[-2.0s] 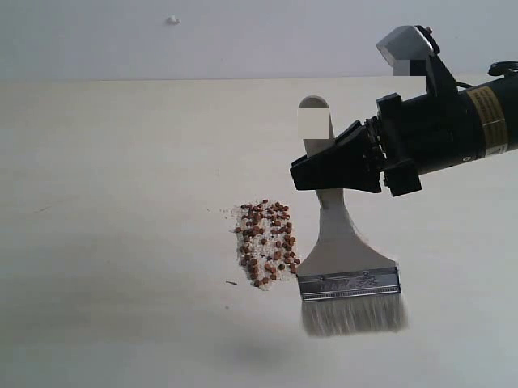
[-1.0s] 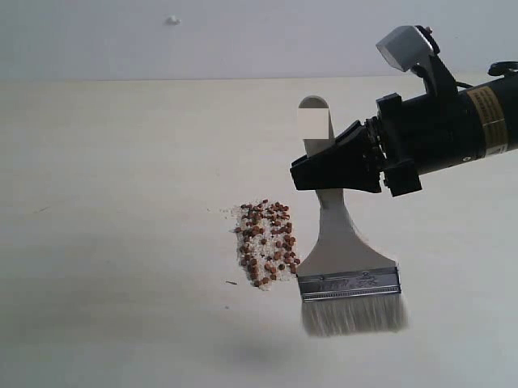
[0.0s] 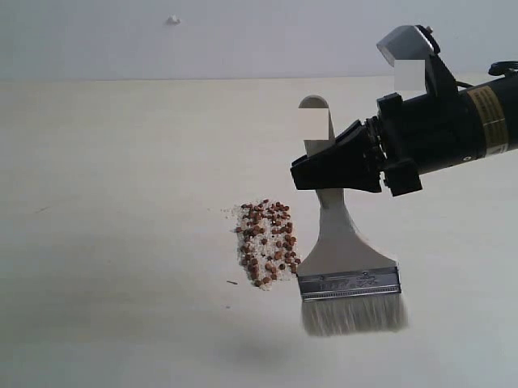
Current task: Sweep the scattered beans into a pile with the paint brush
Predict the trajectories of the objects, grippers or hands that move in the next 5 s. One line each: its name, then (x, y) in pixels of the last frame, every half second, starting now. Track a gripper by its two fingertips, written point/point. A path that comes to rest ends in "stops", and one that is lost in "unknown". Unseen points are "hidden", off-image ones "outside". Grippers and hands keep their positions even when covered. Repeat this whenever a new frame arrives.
wide paint brush: (343, 251) (343, 251) (334, 242) (336, 227) (335, 228) (325, 220) (301, 237) (277, 255) (261, 209) (270, 193) (310, 188)
robot's right gripper: (292, 177)/(293, 174) (292, 177)/(293, 174) (287, 162)/(289, 160) (305, 123)/(306, 119) (300, 178)/(301, 173) (302, 156)/(303, 150) (246, 189)/(247, 182) (238, 209)/(238, 202) (223, 162)/(224, 156) (225, 140)/(225, 133) (264, 151)/(265, 145)

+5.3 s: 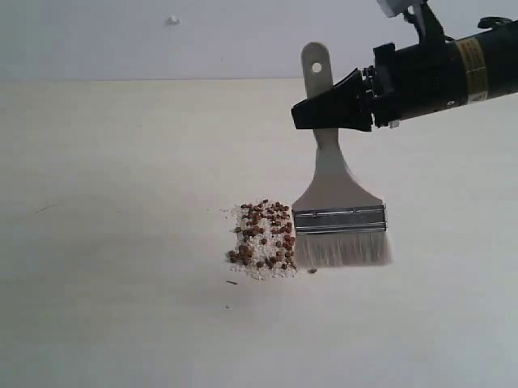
wide paint brush: (334, 185) (383, 217) (402, 227) (411, 217) (419, 207) (404, 221) (380, 231) (370, 237) (364, 236) (363, 224) (348, 179)
robot's right gripper: (289, 121)/(291, 118) (350, 135)/(356, 134) (408, 137)/(415, 139) (419, 136)/(426, 139) (438, 126)/(446, 128) (410, 143)/(417, 145) (399, 153)/(407, 156) (391, 165)/(399, 167) (391, 165)/(398, 168) (394, 163)/(401, 167) (400, 109)/(406, 113)

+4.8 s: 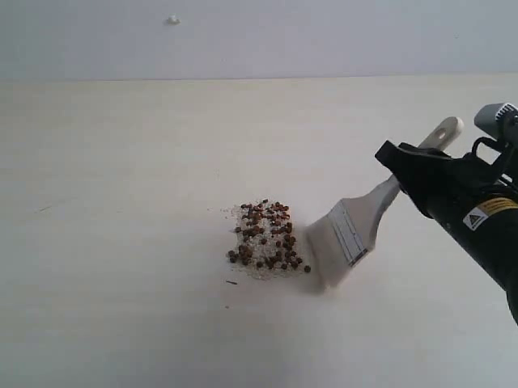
wide paint brush: (363, 216) (326, 124) (252, 111) (245, 117) (238, 123) (225, 126) (217, 136) (220, 149) (227, 147) (243, 136) (168, 194)
robot's right gripper: (398, 152)/(404, 156) (335, 47)/(343, 48) (222, 54)/(224, 48) (219, 64)/(220, 59) (197, 71)/(197, 67) (193, 84)/(193, 78) (176, 99)/(176, 95) (178, 105)/(179, 101) (189, 82)/(193, 82) (244, 46)/(251, 48) (167, 115)/(176, 117)

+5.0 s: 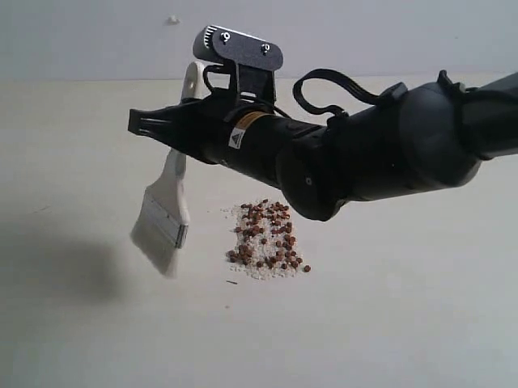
wide paint brush: (168, 194) (159, 166) (156, 169) (161, 164) (183, 137) (206, 135) hidden hidden hidden (198, 170) (202, 171)
robot's right gripper: (167, 115)/(176, 117) (173, 88)/(182, 92) (161, 90)/(171, 92) (161, 86)/(170, 87) (173, 46)/(182, 49) (218, 39)/(227, 42) (248, 77)/(256, 81) (228, 65)/(236, 68) (223, 59)/(232, 62) (210, 87)/(219, 89) (222, 101)/(230, 103)

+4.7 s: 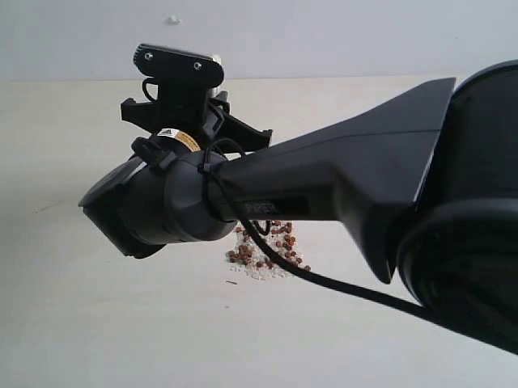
wide paint brush: (198, 170) (204, 173) (207, 174) (208, 175) (211, 175) (216, 176) (220, 177) (222, 176) (198, 178) (195, 189) (186, 190)
robot's right gripper: (215, 95)/(224, 97) (227, 106)/(235, 108) (231, 112)/(239, 114) (230, 111)/(238, 113) (230, 113)/(239, 114) (231, 114)/(239, 114) (230, 113)/(239, 114) (231, 114)/(239, 114) (208, 99)/(217, 100) (173, 129)/(181, 127) (180, 136)/(189, 134)

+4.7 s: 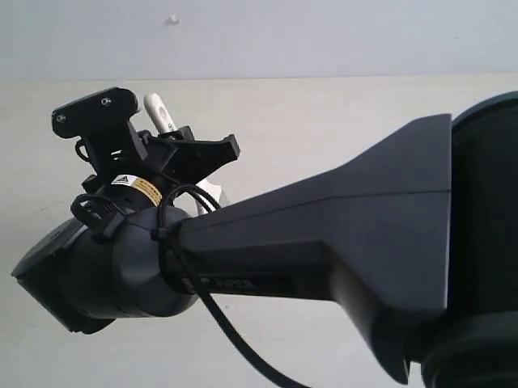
wide paint brush: (203, 195) (174, 187) (145, 180) (127, 172) (153, 161) (180, 150) (287, 129) (400, 120) (395, 131) (378, 182) (386, 239)
robot's right gripper: (180, 136)/(189, 134) (178, 132)/(187, 129) (111, 64)/(123, 63) (87, 84)/(100, 81) (80, 90)/(94, 87) (87, 96)/(95, 87) (226, 79)/(233, 70) (405, 49)/(415, 42) (362, 63)/(371, 62) (378, 142)/(385, 143) (342, 166)/(348, 168)

